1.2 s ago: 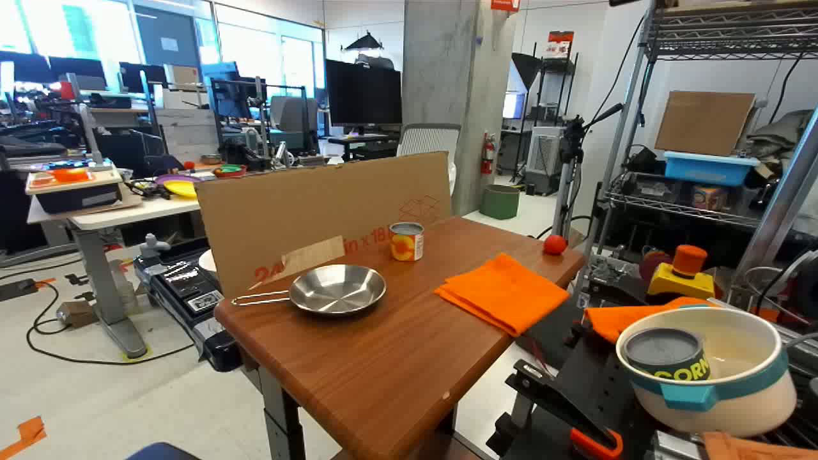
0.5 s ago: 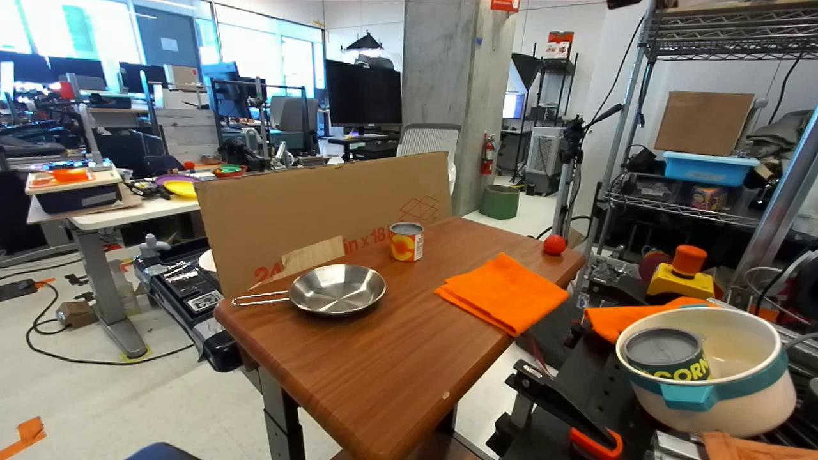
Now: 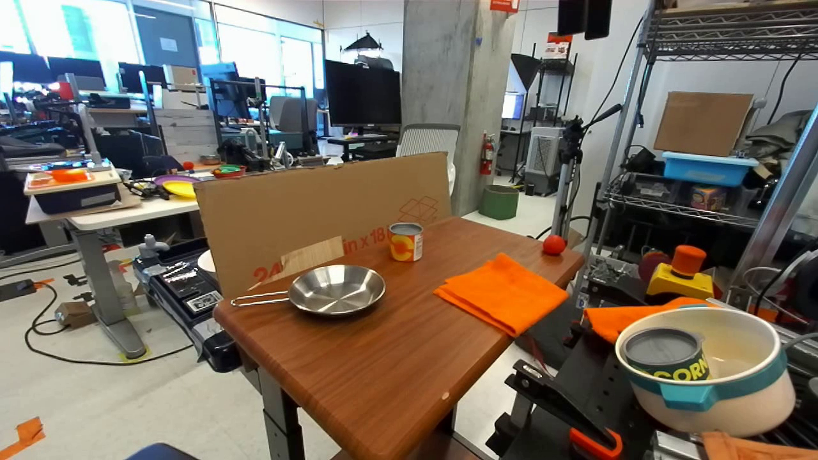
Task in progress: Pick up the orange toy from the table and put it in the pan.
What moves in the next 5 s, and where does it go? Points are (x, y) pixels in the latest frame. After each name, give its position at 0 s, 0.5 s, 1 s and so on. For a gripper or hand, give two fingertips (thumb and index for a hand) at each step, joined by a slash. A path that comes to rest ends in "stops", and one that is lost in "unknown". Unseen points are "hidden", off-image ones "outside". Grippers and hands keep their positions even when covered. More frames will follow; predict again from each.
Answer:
orange-red toy ball: (555, 244) (555, 244) (555, 244) (555, 244) (555, 244) (554, 244) (554, 244) (502, 214) (416, 195) (353, 228) (335, 262)
human hand: outside outside outside outside outside outside outside (781, 171)/(762, 176) (759, 192)/(733, 199) (732, 227)/(707, 237) (744, 212)/(725, 225)
gripper: (598, 37)/(575, 34) (625, 74)/(600, 73) (635, 120)/(611, 122) (599, 165)/(573, 166) (572, 210)/(546, 214) (568, 237)/(543, 244) (561, 250)/(547, 256) (518, 228)/(507, 232) (421, 193)/(404, 196) (349, 238)/(326, 245) (348, 274)/(327, 284)

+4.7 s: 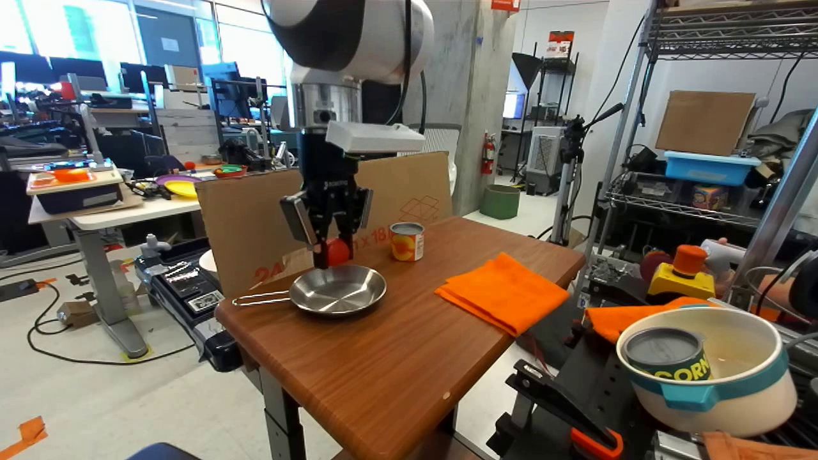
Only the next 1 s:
orange-red toy ball: (335, 253) (334, 269) (334, 285)
human hand: (725, 241)/(704, 253) (761, 186)/(744, 200) (798, 131)/(783, 146)
gripper: (345, 257)/(323, 266) (348, 286)/(327, 296) (346, 274)/(306, 293)

